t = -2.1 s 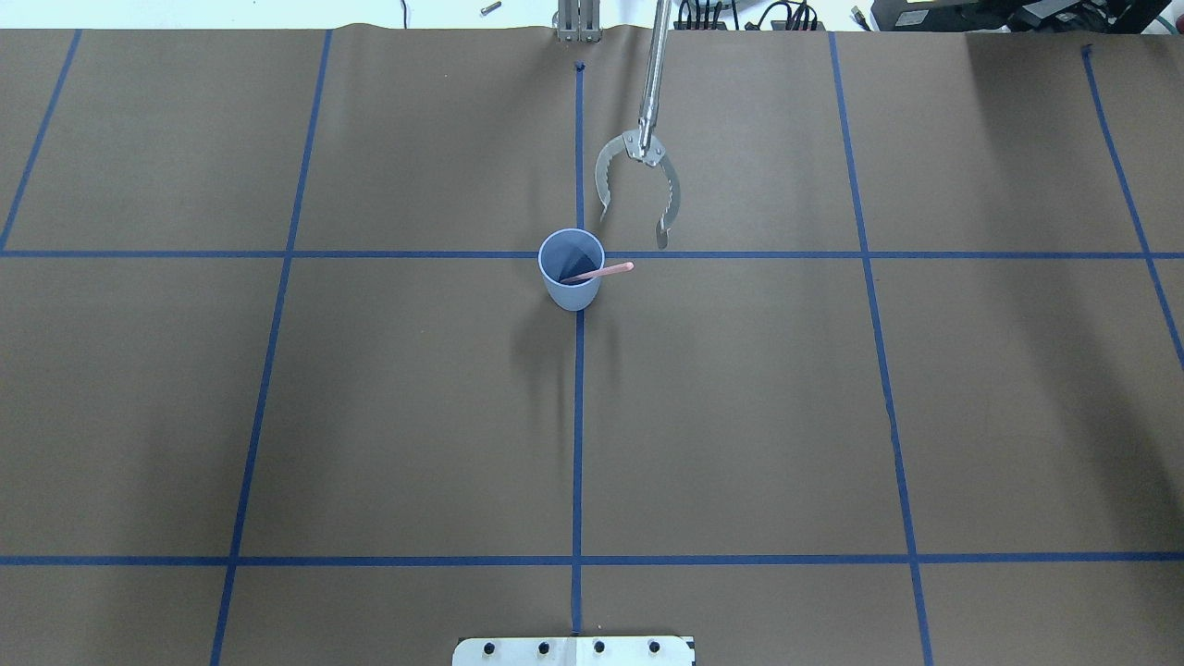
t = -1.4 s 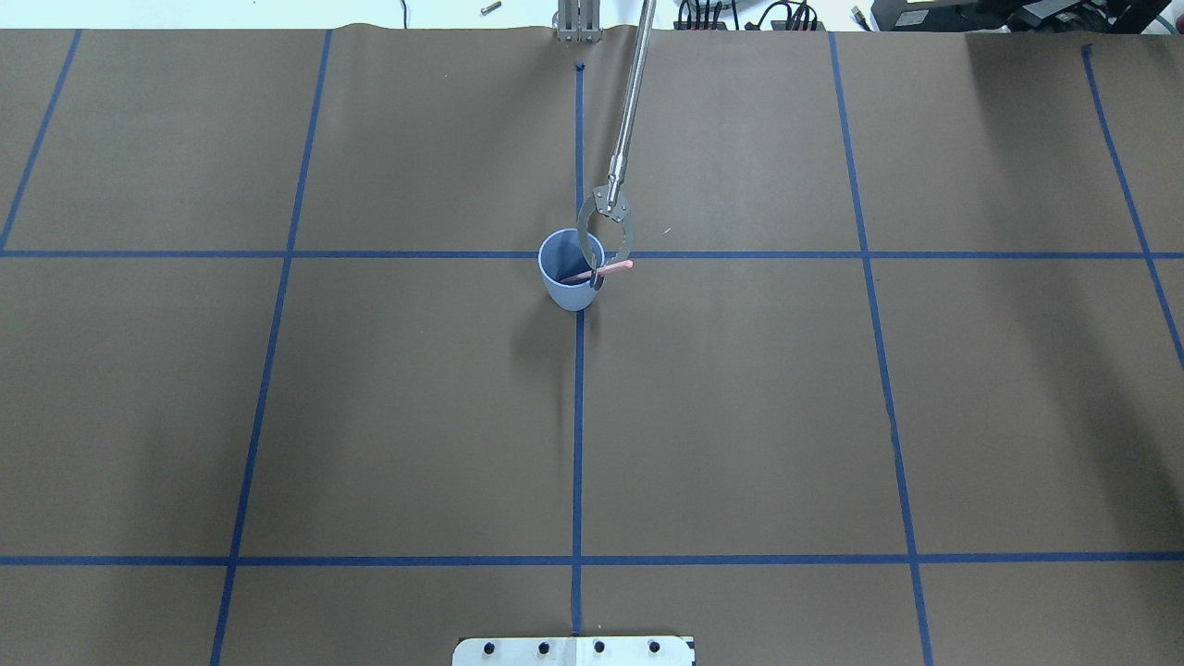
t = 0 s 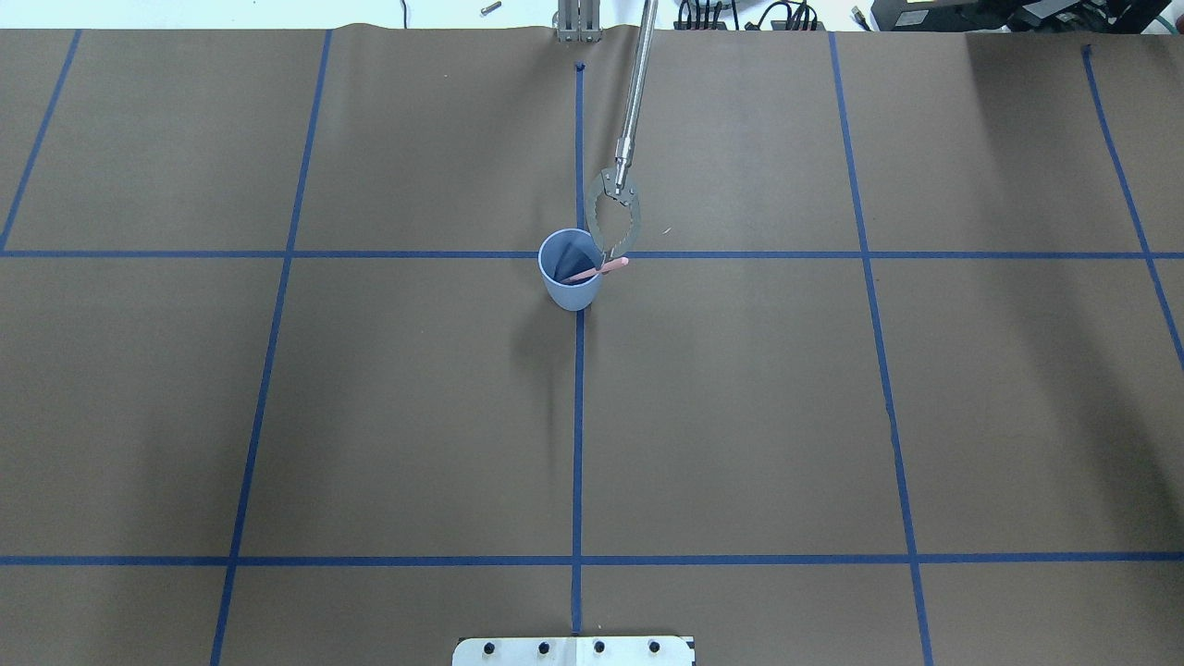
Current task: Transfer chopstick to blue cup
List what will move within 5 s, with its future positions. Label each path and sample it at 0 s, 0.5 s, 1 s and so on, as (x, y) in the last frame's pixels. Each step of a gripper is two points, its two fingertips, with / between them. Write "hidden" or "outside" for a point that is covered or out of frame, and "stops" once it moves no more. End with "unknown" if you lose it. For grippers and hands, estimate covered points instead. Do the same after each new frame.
blue cup: (572, 268) (572, 268) (572, 268) (572, 268) (572, 268) (572, 268) (572, 268) (594, 233) (659, 133) hidden hidden
metal reacher tool: (631, 122) hidden hidden (1132, 32) (1087, 78) (924, 95) (738, 107) (630, 98) (666, 52) hidden hidden

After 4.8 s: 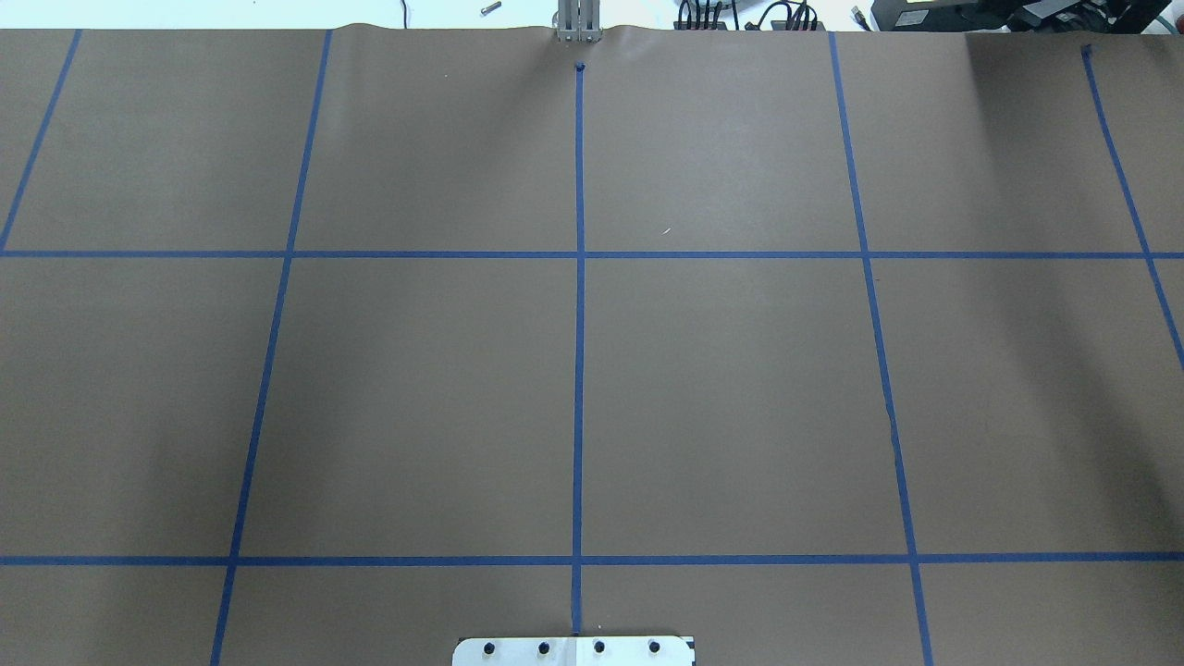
blue cup: hidden (189, 105) (148, 131) (137, 137) (111, 157) hidden hidden hidden hidden hidden hidden
metal reacher tool: hidden (253, 57) (229, 81) (244, 79) (228, 94) (175, 139) (166, 147) (209, 113) hidden (403, 11) (403, 11)

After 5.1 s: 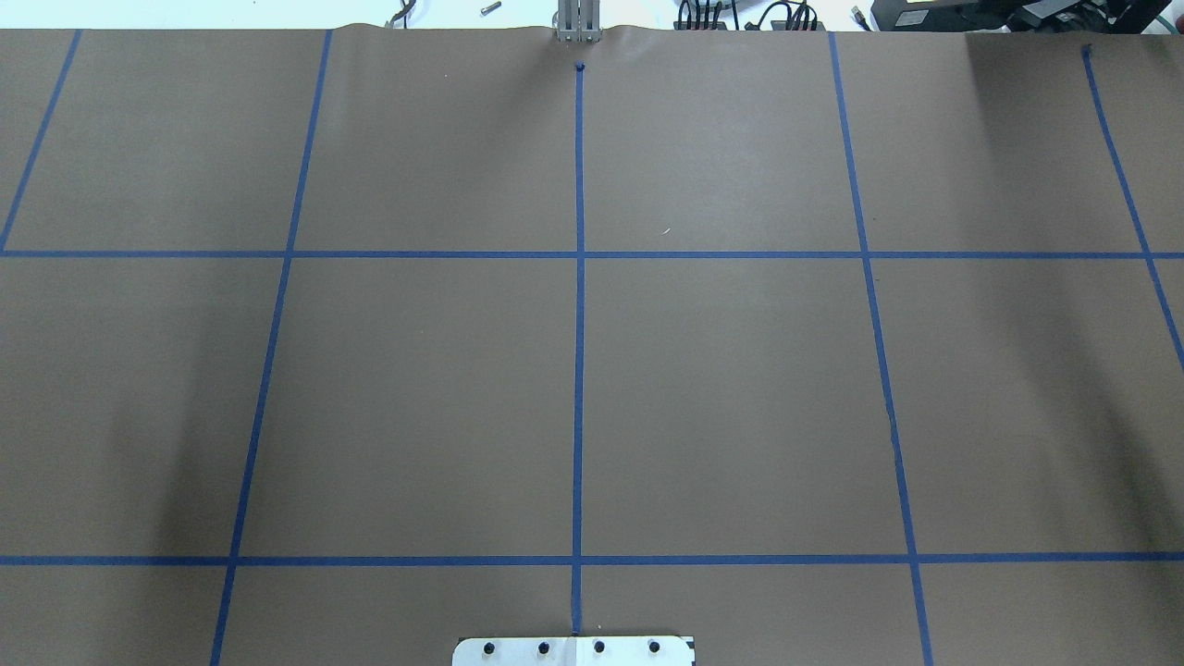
robot's right gripper: outside outside outside outside (1170, 211)/outside outside outside outside outside outside outside

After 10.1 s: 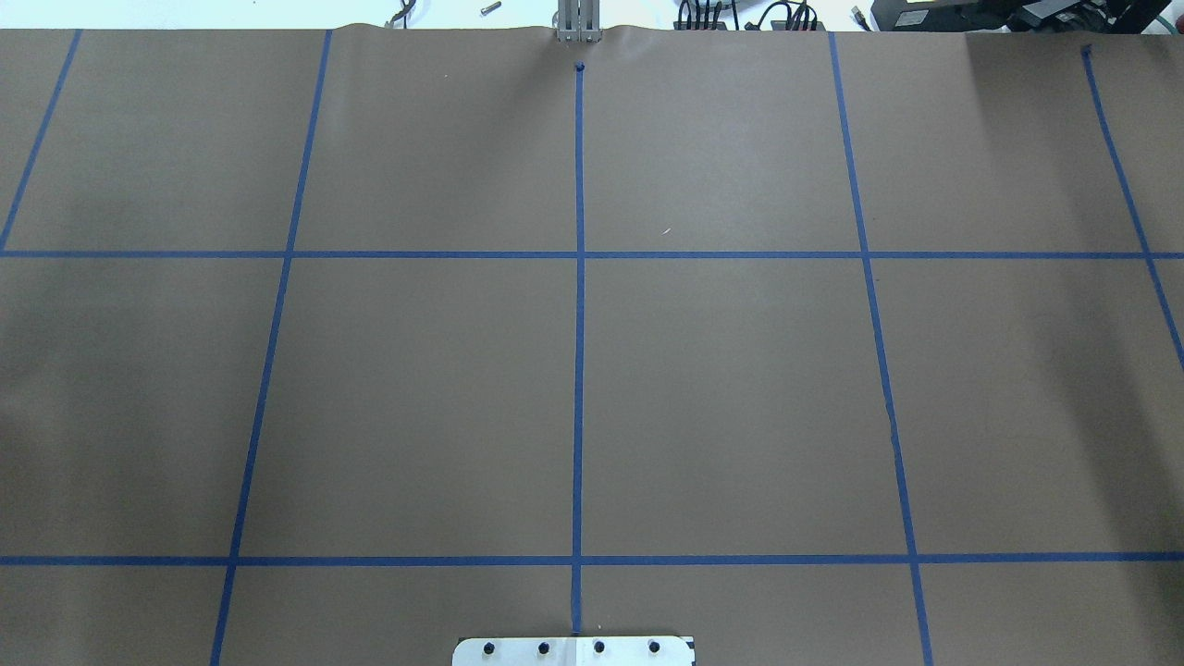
blue cup: hidden (248, 187) (393, 200) (580, 221) (591, 240) (586, 254) stops
robot's left gripper: outside (66, 215)/(68, 214) (404, 198)/(407, 197) (544, 218)/(547, 217) (555, 232)/(558, 231) (552, 248)/(559, 247) (519, 239)/(587, 229) (452, 238)/(527, 225) (436, 243)/(511, 230) (428, 247)/(503, 234) (426, 247)/(501, 234)

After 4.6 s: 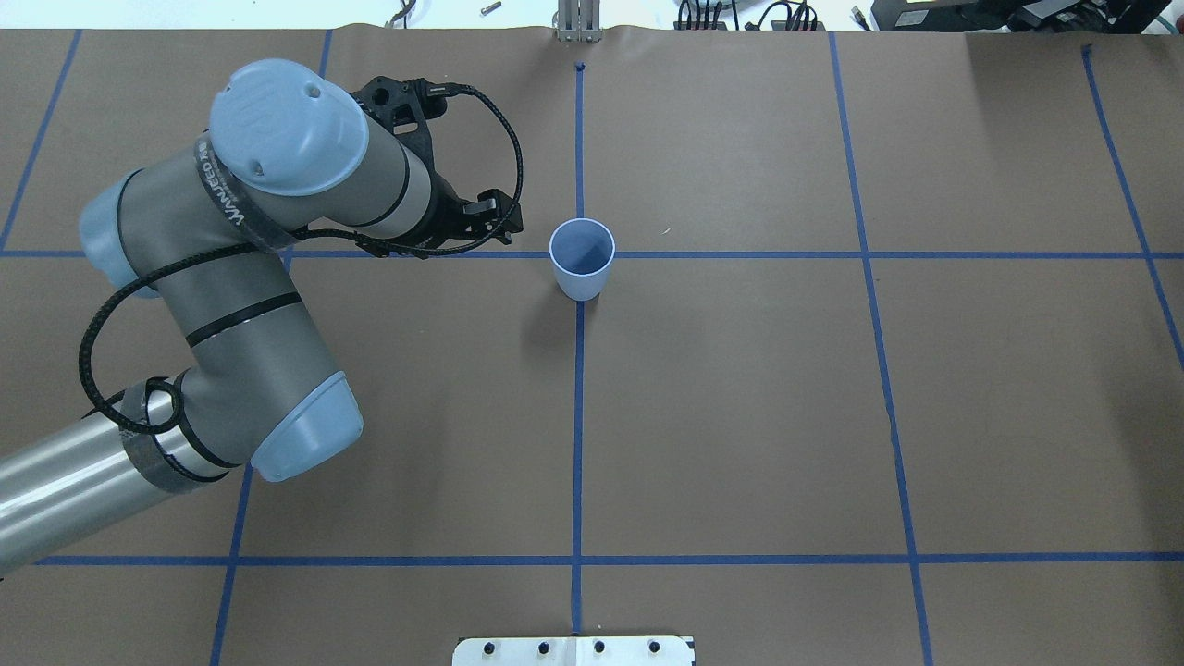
pink chopstick: hidden hidden hidden hidden hidden hidden hidden hidden (656, 198) (601, 214) (581, 220)
robot's left gripper: (427, 247)/(503, 234) (426, 247)/(501, 234) (426, 247)/(501, 234) (426, 249)/(501, 236) (425, 251)/(500, 238) (411, 234)/(486, 222) (274, 181)/(350, 177) (141, 161)/(219, 166) (72, 169)/(152, 176) (54, 169)/(136, 174) (51, 159)/(135, 163)
robot's right gripper: outside outside outside outside outside outside (1104, 129)/(1112, 131) (878, 132)/(886, 134) (652, 193)/(661, 196) (570, 218)/(579, 220) (587, 209)/(595, 211)

